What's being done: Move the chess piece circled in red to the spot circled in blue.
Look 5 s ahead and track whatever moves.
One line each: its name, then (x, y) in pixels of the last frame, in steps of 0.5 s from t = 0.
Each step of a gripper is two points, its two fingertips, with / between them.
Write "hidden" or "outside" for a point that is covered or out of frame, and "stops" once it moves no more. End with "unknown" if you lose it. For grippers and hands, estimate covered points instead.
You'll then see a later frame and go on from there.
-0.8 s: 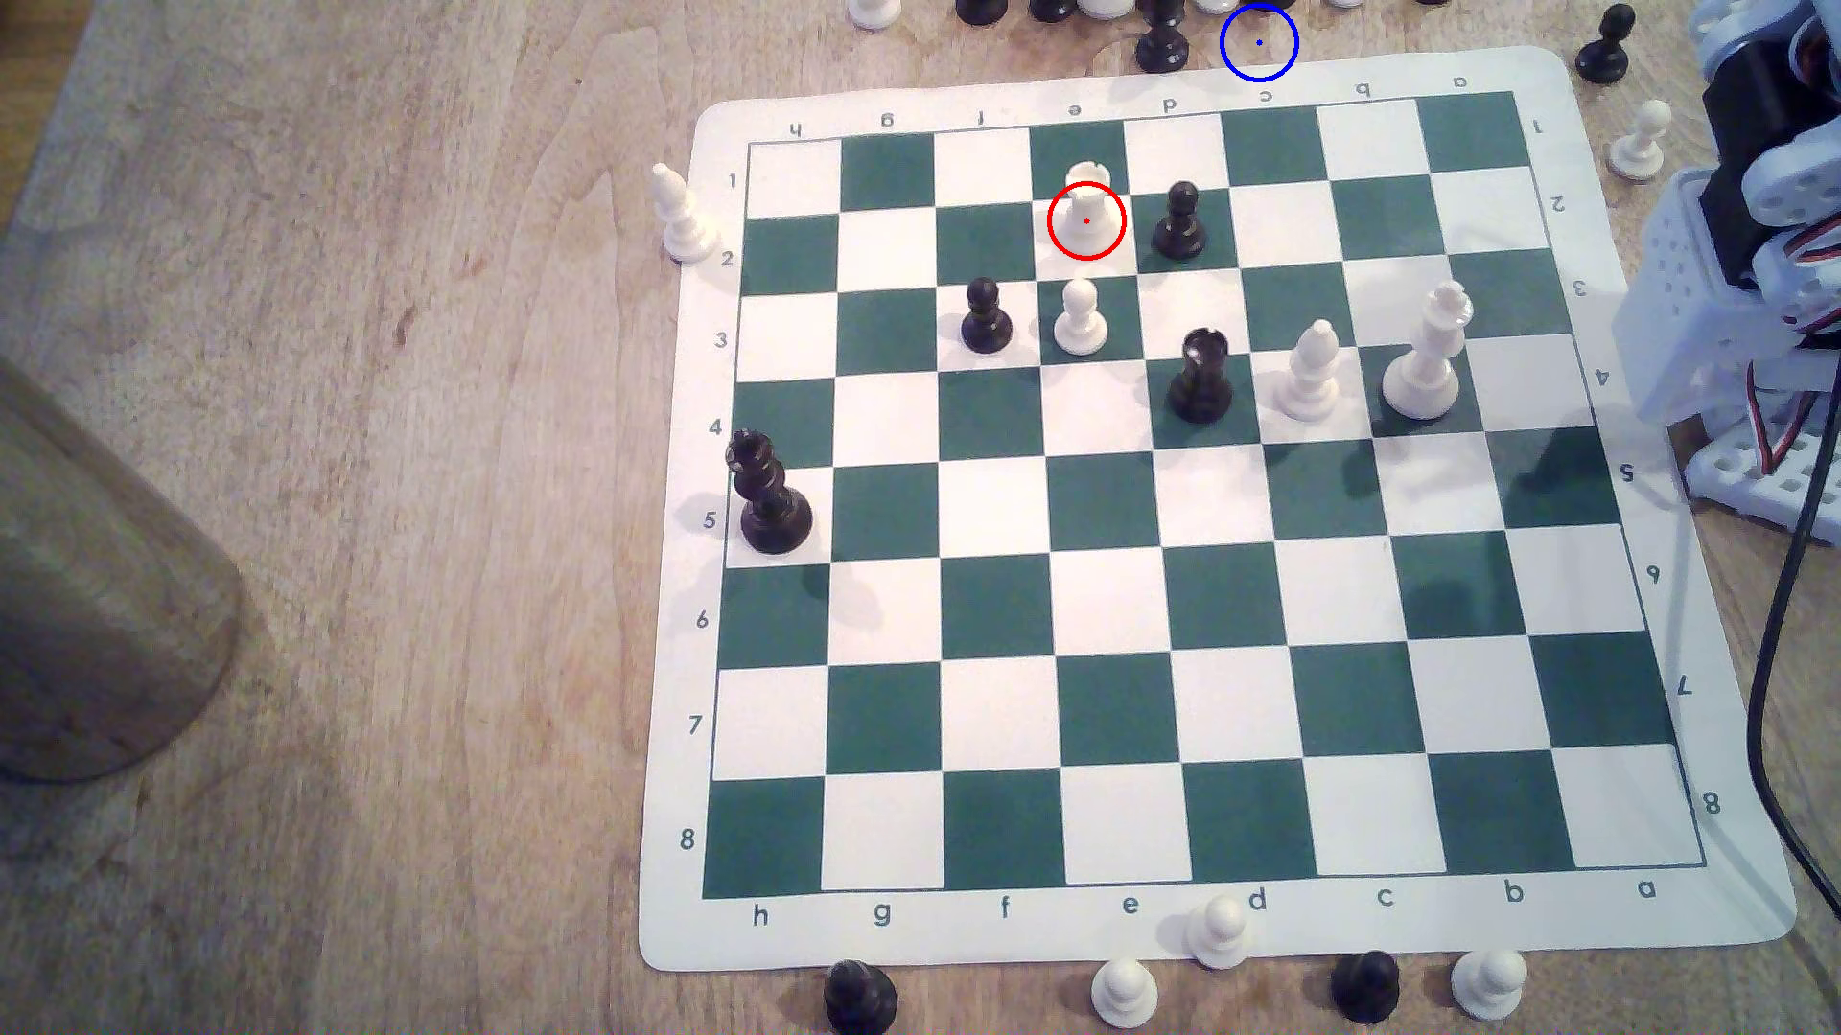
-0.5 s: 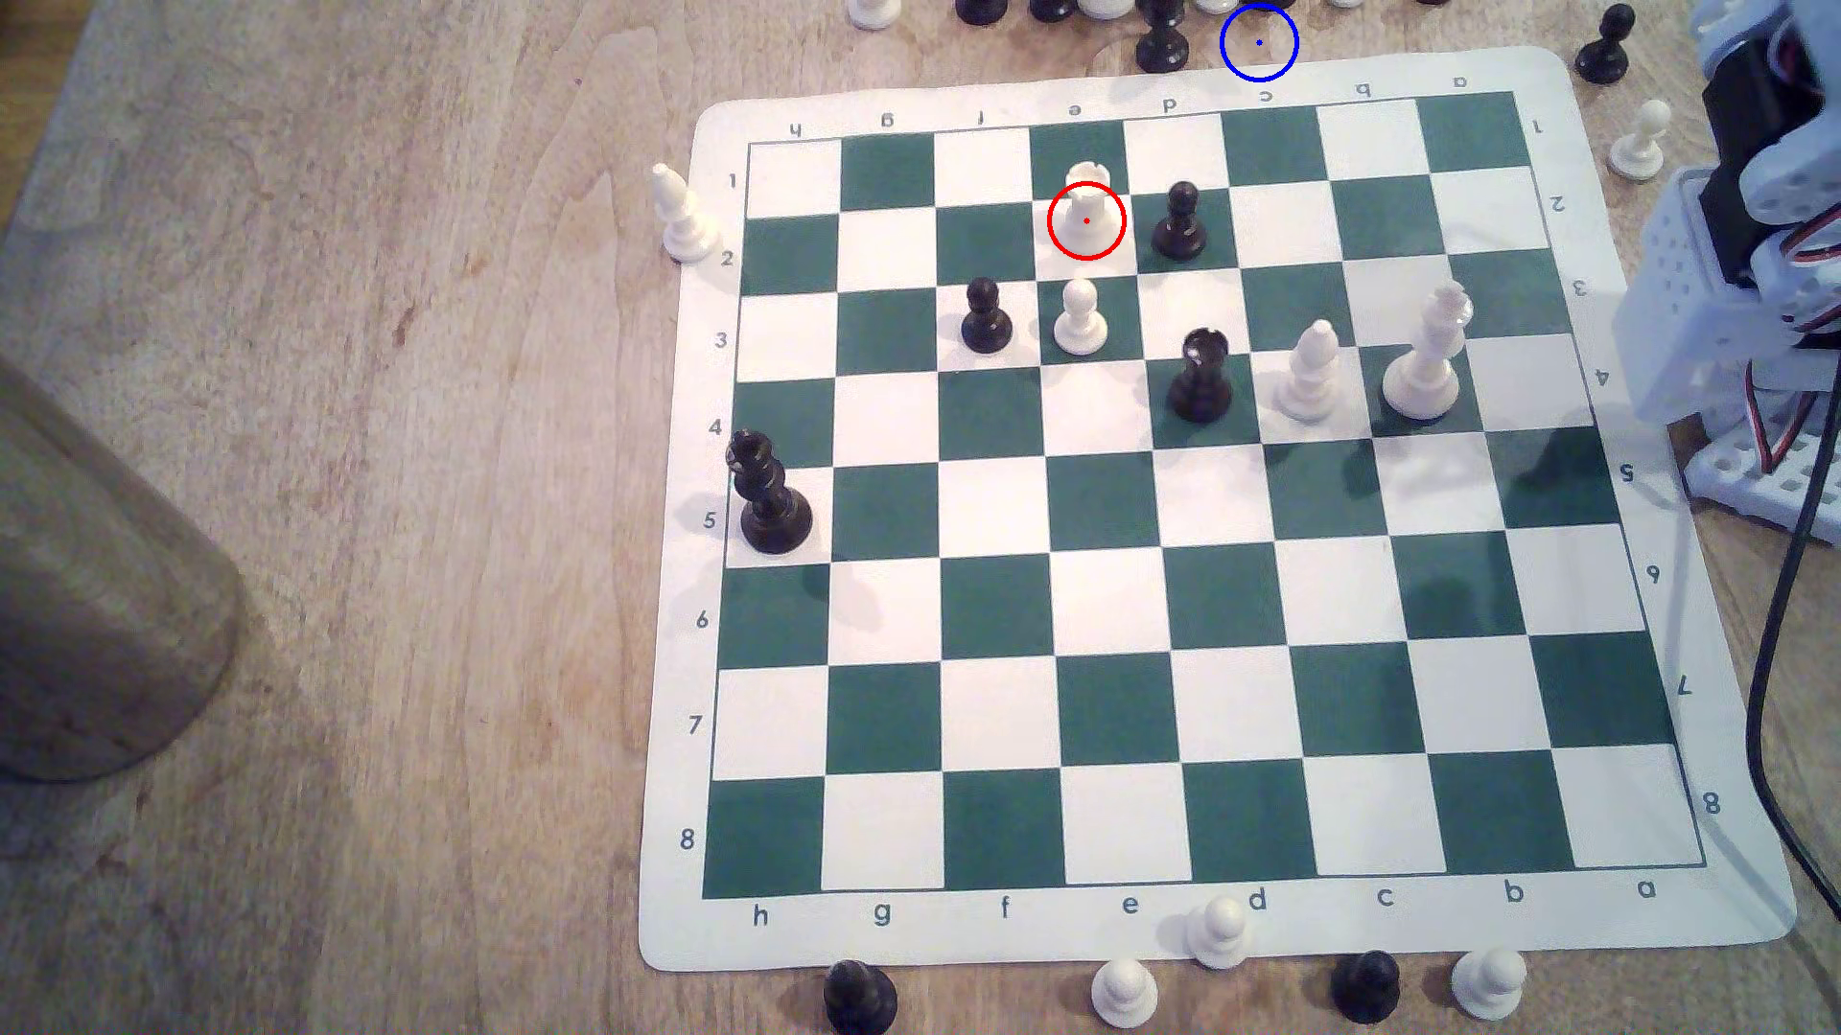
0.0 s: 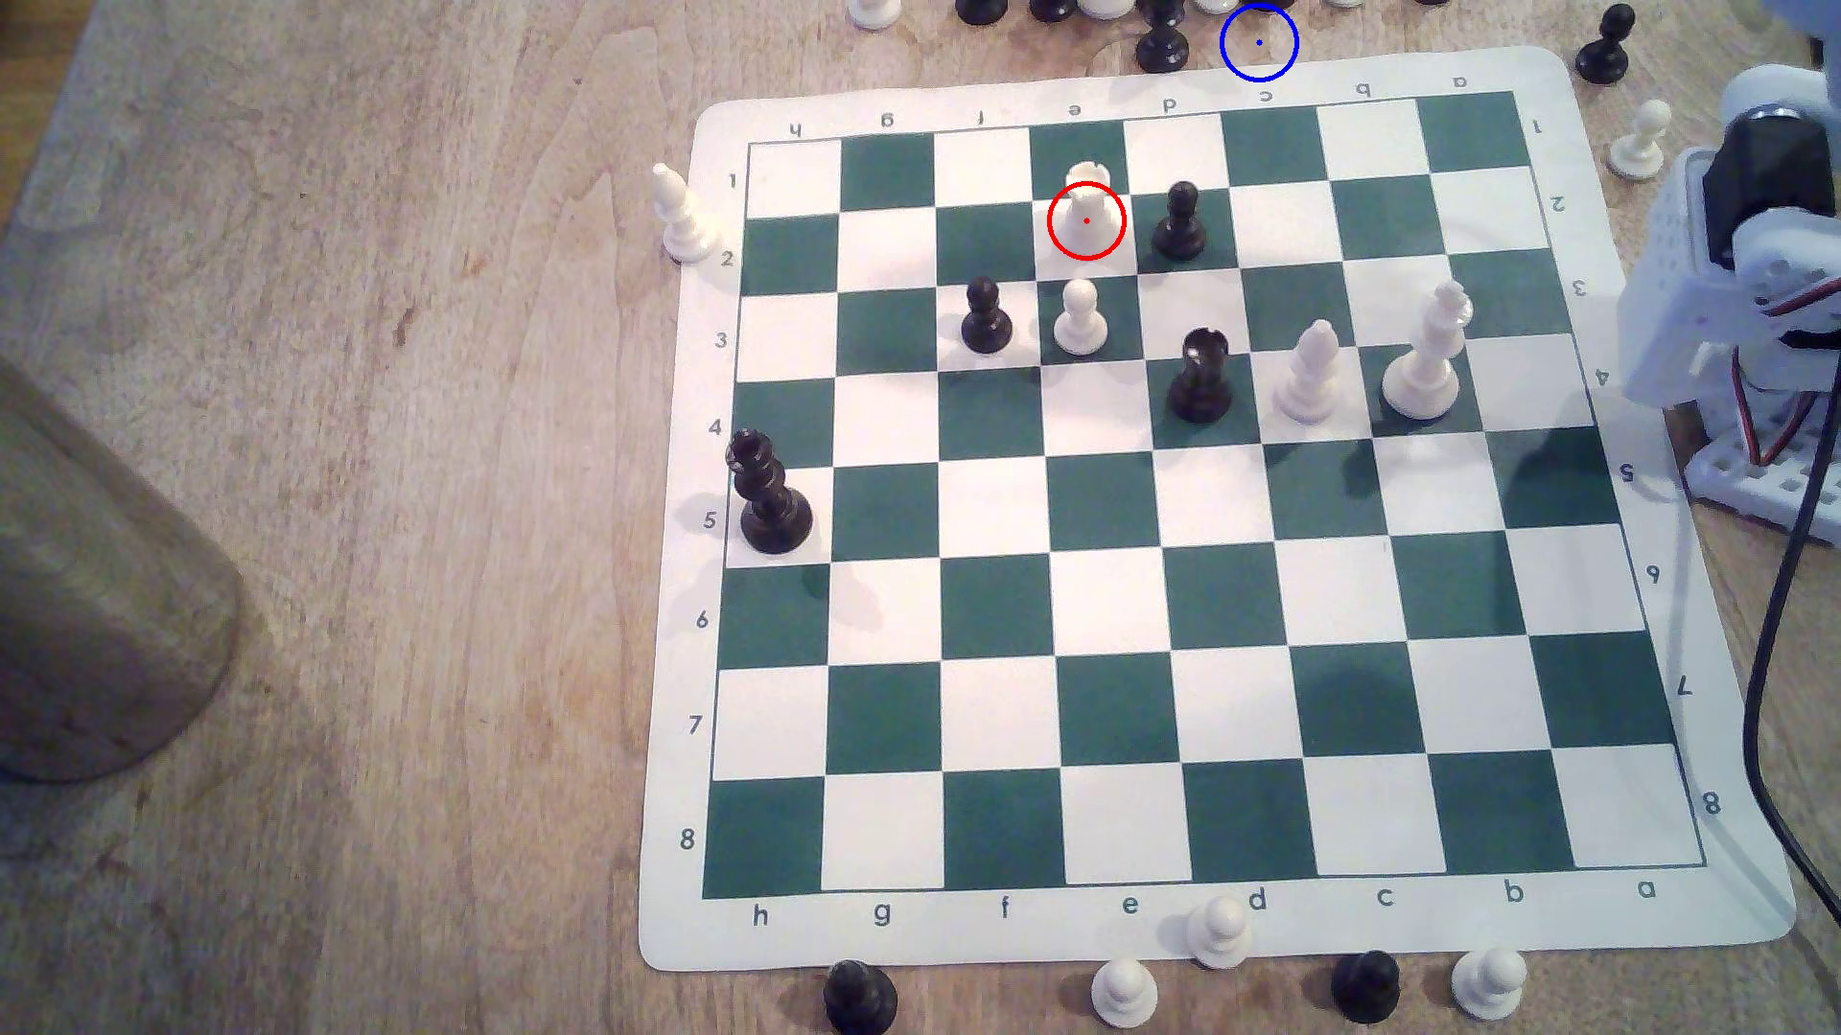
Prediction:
white rook: (1085, 207) (1085, 207) (1085, 207) (1085, 207) (1085, 207) (1085, 207) (1086, 207) (1092, 168) (1125, 81) (1223, 6) (1258, 9)
gripper: outside outside (1152, 12)/(1138, 48) (1132, 116)/(1111, 168) (1099, 134)/(1077, 178) (1083, 160)/(1060, 205) (1069, 180)/(1051, 214) (1069, 182)/(1061, 196) (1101, 48)/(1091, 61) outside outside

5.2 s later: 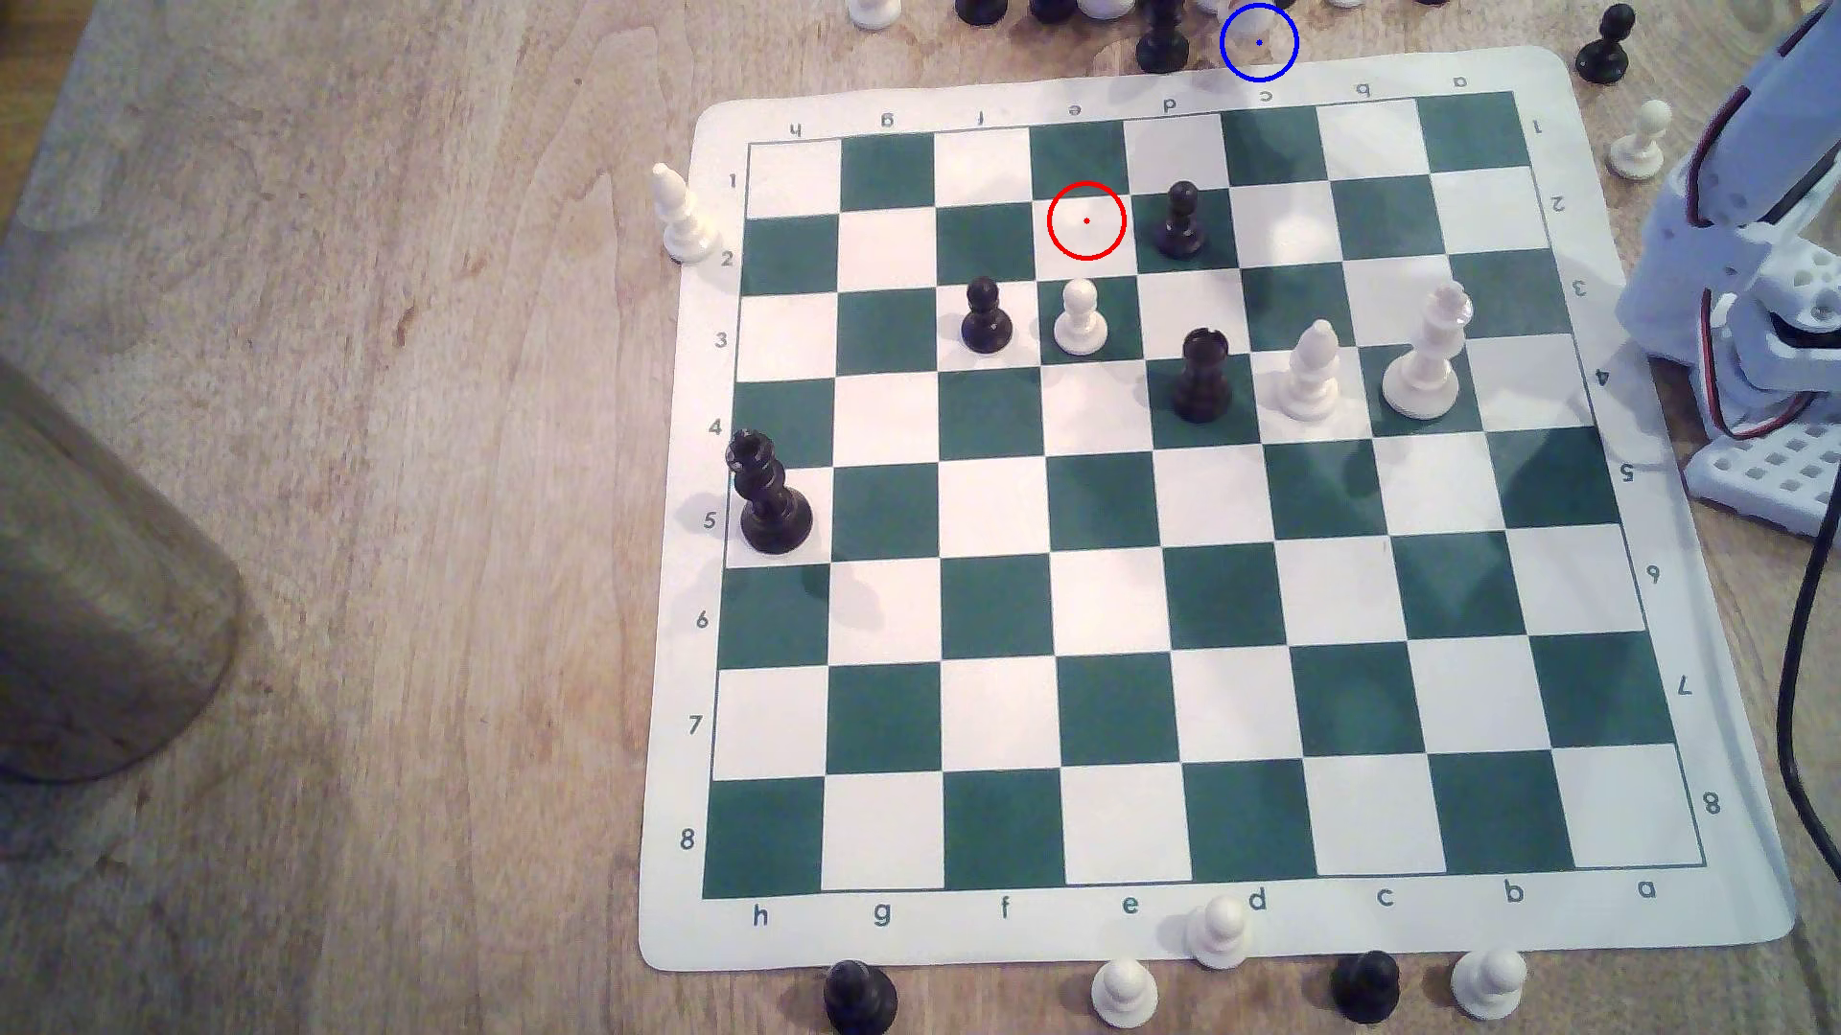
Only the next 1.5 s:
gripper: outside outside/(1235, 1) outside/(1233, 3) outside/(1219, 29)

